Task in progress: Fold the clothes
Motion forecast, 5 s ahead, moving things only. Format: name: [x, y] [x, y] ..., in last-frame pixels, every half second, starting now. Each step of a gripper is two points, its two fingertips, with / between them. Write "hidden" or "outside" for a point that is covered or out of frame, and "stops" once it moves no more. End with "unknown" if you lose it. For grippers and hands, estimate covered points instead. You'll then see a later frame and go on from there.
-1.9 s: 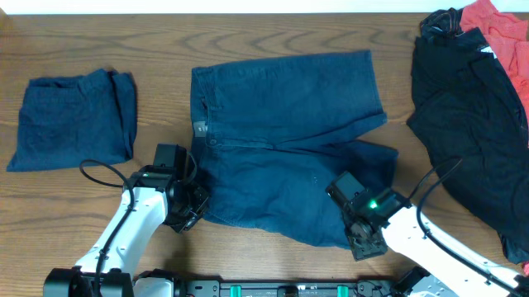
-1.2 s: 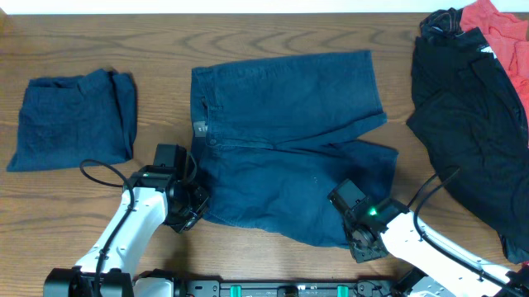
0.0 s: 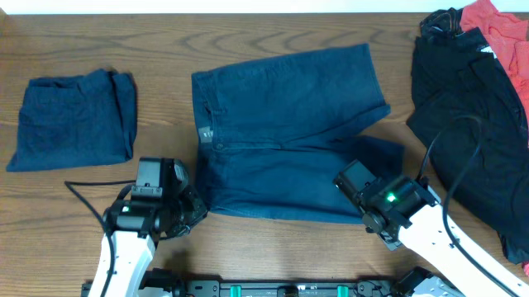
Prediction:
dark blue shorts: [293, 139] [290, 135] [293, 134] [299, 134] [299, 134] [299, 134] [299, 134] [298, 132] [286, 129] [265, 139] [255, 145]
robot's left gripper: [206, 208]/[207, 208] [200, 170]/[201, 170] [211, 154]/[211, 154] [235, 225]/[257, 212] [262, 240]/[280, 222] [266, 246]/[281, 226] [267, 240]/[274, 229] [258, 220]/[258, 220] [217, 213]/[218, 213] [175, 163]/[176, 163] [177, 154]/[178, 153]
robot's right gripper: [391, 221]/[391, 221] [393, 181]/[393, 181] [409, 131]/[409, 131] [396, 140]/[396, 140] [396, 141]/[396, 141] [396, 143]/[396, 143] [397, 144]/[397, 144] [398, 147]/[398, 147] [394, 145]/[394, 145] [386, 69]/[386, 69] [347, 108]/[356, 109]

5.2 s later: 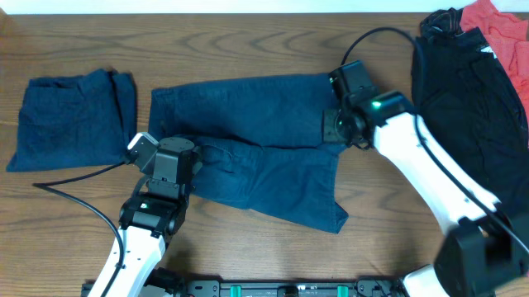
dark blue shorts: [255, 145] [255, 145] [255, 145] [255, 145] [255, 145] [255, 145] [256, 144] [257, 136] [253, 121] [251, 108] [248, 109]
robot's left gripper: [177, 154]/[178, 153] [177, 157]/[178, 156] [179, 159]/[179, 159] [179, 159]/[179, 159] [179, 160]/[180, 159] [179, 161]/[180, 160] [180, 161]/[180, 160] [181, 154]/[182, 153] [160, 136]/[161, 135] [158, 104]/[158, 103] [157, 99]/[158, 98]
robot's right gripper: [329, 130]/[341, 131] [321, 154]/[334, 164] [325, 150]/[333, 161] [323, 152]/[330, 162] [320, 147]/[327, 157] [315, 157]/[321, 165] [322, 159]/[322, 159] [333, 129]/[333, 129] [338, 77]/[338, 77] [334, 38]/[334, 38] [320, 50]/[320, 50]

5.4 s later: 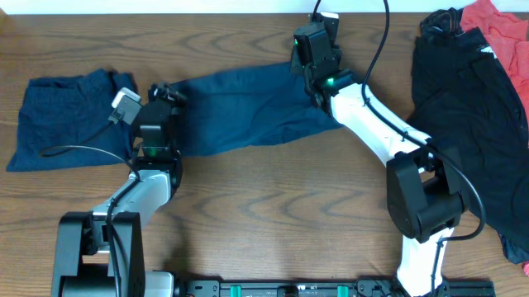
dark blue shorts: [246, 110] [246, 107] [246, 107] [246, 108] [247, 110] [248, 111] [249, 115] [258, 128] [268, 144] [277, 141] [281, 138]
robot's left gripper: [145, 109]/[163, 82] [153, 112]/[178, 89] [163, 148]/[188, 125] [163, 158]/[190, 136] [163, 165]/[190, 142] [162, 164]/[190, 142] [162, 165]/[190, 143] [168, 190]/[197, 167] [175, 208]/[205, 186] [152, 169]/[185, 148] [154, 167]/[187, 146]
robot's right gripper: [299, 43]/[325, 47] [301, 72]/[338, 75] [306, 120]/[334, 118] [339, 140]/[357, 141] [345, 126]/[361, 128] [307, 92]/[320, 91] [309, 121]/[318, 120] [339, 136]/[344, 136] [360, 143]/[364, 144] [377, 147]/[380, 148] [378, 147]/[382, 147]

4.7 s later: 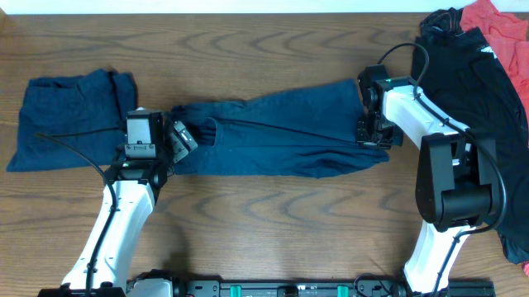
dark blue shorts: [280, 135] [282, 139] [284, 141] [285, 141] [285, 141] [285, 140] [285, 140] [279, 141] [277, 141] [277, 141] [299, 142]
robot's left gripper: [153, 155]/[185, 133] [163, 168]/[194, 148] [190, 147]/[220, 135] [198, 143]/[206, 139] [216, 150]/[222, 147] [209, 122]/[220, 119] [245, 152]/[257, 149] [225, 161]/[239, 157] [181, 133]/[216, 122] [177, 144]/[203, 128] [210, 144]/[211, 143]
robot's right gripper: [377, 147]/[381, 147] [380, 147]/[384, 148] [382, 147]/[386, 148] [382, 147]/[386, 148] [382, 147]/[387, 148] [376, 140]/[392, 142] [371, 105]/[389, 108] [371, 109]/[389, 111] stops

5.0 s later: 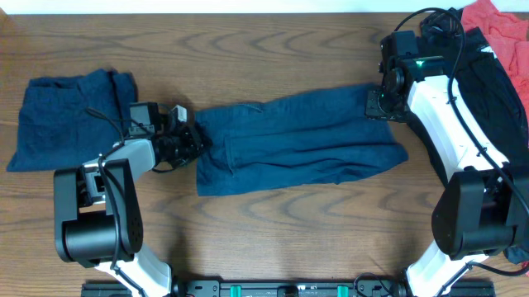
dark blue shorts: [299, 142] [279, 144] [259, 147] [243, 148] [248, 142] [247, 136] [262, 140] [273, 144] stops
robot's left gripper: [210, 144]/[211, 143] [204, 136]/[205, 136] [196, 115]/[197, 115] [195, 106]/[196, 106] [196, 105]/[197, 105] [199, 101]/[200, 100] [229, 105]/[230, 104] [261, 108]/[262, 108] [289, 113]/[289, 113] [291, 115]/[304, 106] [268, 113]/[281, 104]
robot's right gripper: [372, 112]/[389, 115] [328, 124]/[330, 124] [258, 159]/[258, 159] [223, 171]/[223, 171] [292, 133]/[293, 132] [325, 155]/[326, 155] stops

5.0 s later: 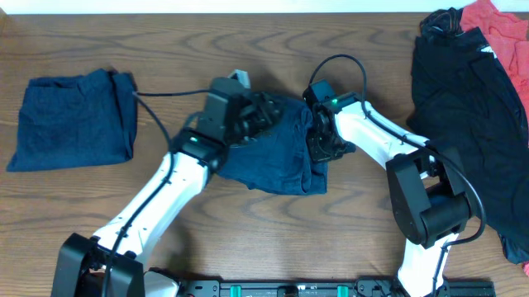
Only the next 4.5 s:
dark blue shorts: [276, 145] [276, 145] [279, 147] [283, 150] [284, 151] [285, 153] [284, 154] [283, 156] [282, 159] [281, 162]
robot's left gripper: [268, 113]/[281, 104] [228, 119]/[242, 110] [244, 152]/[258, 145] [245, 162]/[251, 160] [217, 85]/[235, 80] [233, 116]/[250, 113] [231, 155]/[240, 154] [226, 181]/[238, 179] [210, 124]/[246, 124] [232, 134]/[261, 142]
robot's right gripper: [326, 158]/[326, 158] [323, 85]/[325, 85] [306, 130]/[306, 130] [314, 122]/[316, 122] [318, 142]/[320, 141] [304, 186]/[307, 185] [323, 152]/[332, 151] [324, 133]/[339, 131] [325, 135]/[340, 133] [328, 115]/[346, 112]

